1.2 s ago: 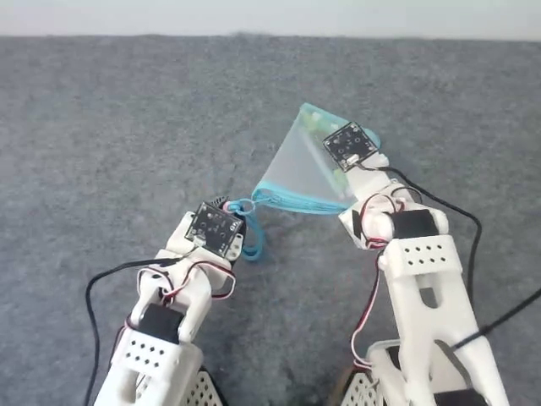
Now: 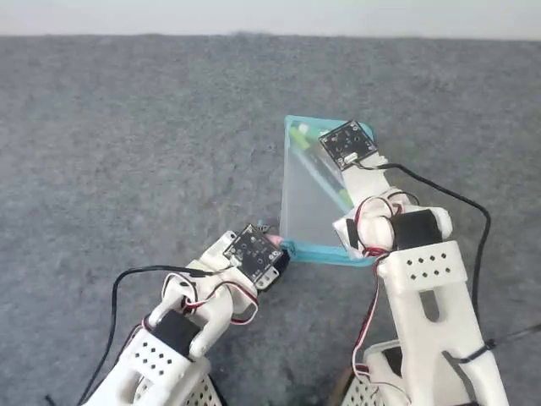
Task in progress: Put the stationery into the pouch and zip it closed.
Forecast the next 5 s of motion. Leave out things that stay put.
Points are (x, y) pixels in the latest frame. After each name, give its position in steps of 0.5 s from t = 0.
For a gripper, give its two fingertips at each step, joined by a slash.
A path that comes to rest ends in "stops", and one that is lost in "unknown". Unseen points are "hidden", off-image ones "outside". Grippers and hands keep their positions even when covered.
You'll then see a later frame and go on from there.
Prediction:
clear zip pouch with blue trim: (327, 191) (324, 191) (320, 193) (316, 192) stops
left gripper: (269, 229)/(281, 243) (263, 228)/(280, 244) (261, 237)/(280, 258) (245, 235)/(274, 259) (224, 227)/(260, 235) (203, 219)/(245, 212) (191, 223)/(233, 216) (162, 230)/(204, 222) (133, 236)/(175, 227) stops
right gripper: (338, 164)/(346, 160) (338, 164)/(345, 160) (337, 165)/(345, 161) (341, 171)/(349, 167) (353, 184)/(361, 180) (365, 196)/(374, 193) (394, 234)/(403, 232) (405, 244)/(413, 243) (410, 246)/(418, 246) stops

